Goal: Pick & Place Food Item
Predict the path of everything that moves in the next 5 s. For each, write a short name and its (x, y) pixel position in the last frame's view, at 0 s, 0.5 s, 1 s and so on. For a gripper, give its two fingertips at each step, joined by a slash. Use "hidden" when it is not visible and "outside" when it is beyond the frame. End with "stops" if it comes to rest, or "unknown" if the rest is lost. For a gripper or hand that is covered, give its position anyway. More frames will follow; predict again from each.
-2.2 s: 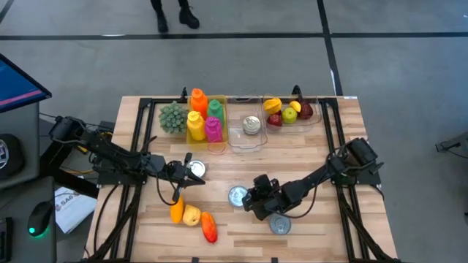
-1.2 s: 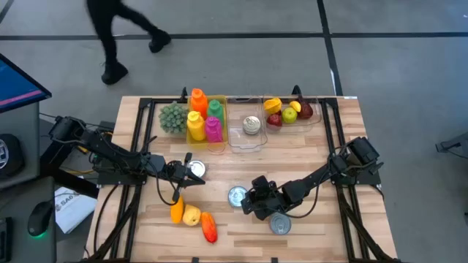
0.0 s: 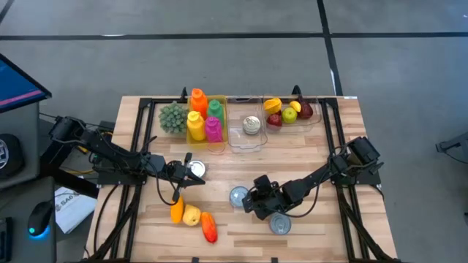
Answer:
silver can with dark label: (239, 197) (248, 192) (248, 191) (249, 190) (249, 190) (249, 191) (249, 191) (249, 191) (249, 191) (249, 191) hidden
robot's right gripper: (249, 194)/(249, 194) (252, 195)/(252, 195) (251, 195)/(252, 195) (252, 194)/(252, 194) (252, 194)/(252, 194) (253, 192)/(253, 192) (255, 186)/(255, 186) (259, 189)/(259, 189) (255, 195)/(255, 195) (252, 203)/(252, 203) (250, 206)/(255, 203)

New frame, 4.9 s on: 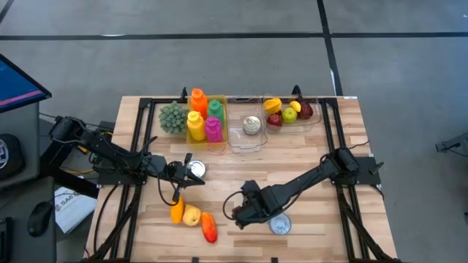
robot's right gripper: (250, 205)/(254, 203) (251, 217)/(262, 210) (248, 213)/(261, 207) (244, 197)/(257, 194) (241, 191)/(254, 189) (242, 190)/(253, 187) (245, 190)/(252, 188) (252, 179)/(258, 176) (244, 142)/(250, 138) (246, 117)/(251, 113) (247, 113)/(252, 109)

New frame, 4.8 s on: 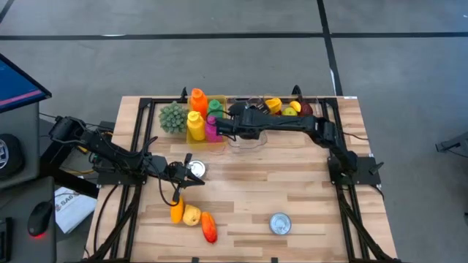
robot's right gripper: (246, 112)/(251, 108) (250, 113)/(256, 110) (244, 115)/(251, 111) (238, 118)/(248, 111) (233, 121)/(241, 112) (241, 140)/(244, 136) (245, 175)/(245, 175) (263, 206)/(264, 206) (279, 230)/(279, 230) (277, 251)/(277, 251) (278, 251)/(278, 251)

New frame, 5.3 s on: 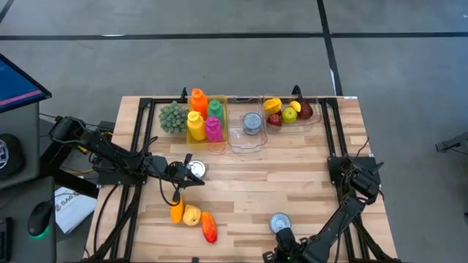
silver can with red label: (280, 224) (280, 224) (280, 215) (280, 210) (280, 207) (279, 207) (278, 206) (264, 202) (253, 199) (249, 197) (249, 198)
robot's right gripper: (277, 252)/(277, 252) (279, 241)/(279, 241) (279, 229)/(279, 229) (285, 228)/(285, 228) (289, 214)/(289, 214) (293, 206)/(293, 206) (293, 210)/(293, 210) (277, 204)/(277, 204) (264, 193)/(264, 193) (258, 194)/(258, 194) (257, 195)/(257, 195)

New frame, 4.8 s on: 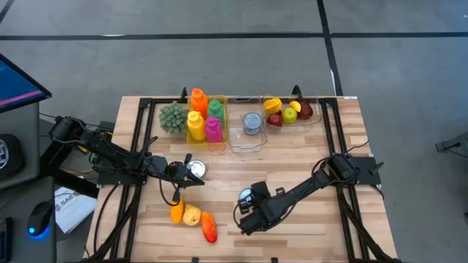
robot's right gripper: (257, 193)/(257, 193) (257, 196)/(257, 196) (259, 197)/(259, 197) (262, 197)/(262, 197) (263, 193)/(263, 193) (265, 196)/(265, 196) (261, 195)/(261, 195) (270, 198)/(270, 198) (270, 193)/(270, 193) (267, 182)/(267, 182) (267, 178)/(267, 178)

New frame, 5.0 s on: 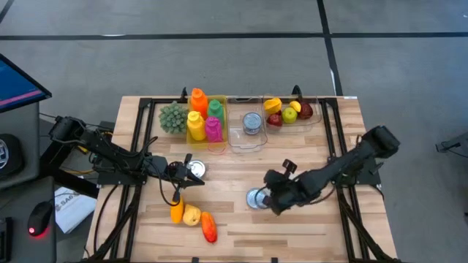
silver can with red label: (256, 198) (256, 198) (255, 198) (254, 199) (255, 200) (265, 203) (257, 212) (244, 219) (240, 220) (243, 219) (246, 218)
robot's right gripper: (267, 178)/(267, 178) (264, 184)/(264, 184) (266, 194)/(266, 194) (263, 196)/(263, 196) (260, 203)/(260, 203) (263, 204)/(263, 204) (267, 203)/(267, 203) (268, 207)/(268, 207) (262, 215)/(262, 215) (257, 214)/(257, 211) (257, 220)/(255, 206)

